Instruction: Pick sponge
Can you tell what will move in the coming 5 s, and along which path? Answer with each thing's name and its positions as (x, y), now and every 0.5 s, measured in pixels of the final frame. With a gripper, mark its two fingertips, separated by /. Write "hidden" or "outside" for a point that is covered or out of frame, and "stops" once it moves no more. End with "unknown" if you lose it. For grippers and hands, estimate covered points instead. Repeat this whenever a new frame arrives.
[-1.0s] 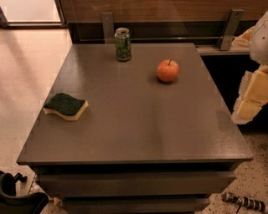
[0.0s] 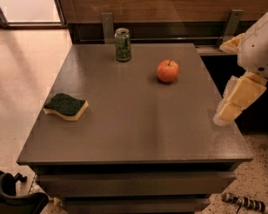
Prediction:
robot gripper: (217, 121)/(221, 48) (175, 118)/(186, 49) (139, 119)/(158, 53) (107, 117)/(135, 50) (104, 116)/(132, 48) (88, 123)/(118, 60) (72, 131)/(104, 72) (61, 135)/(92, 81) (57, 135)/(86, 84) (56, 133)/(81, 90) (55, 127)/(72, 97)

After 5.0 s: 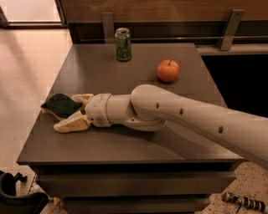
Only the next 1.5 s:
robot gripper: (55, 127)/(72, 97) (56, 121)/(69, 99) (56, 120)/(69, 99) (55, 118)/(68, 97)

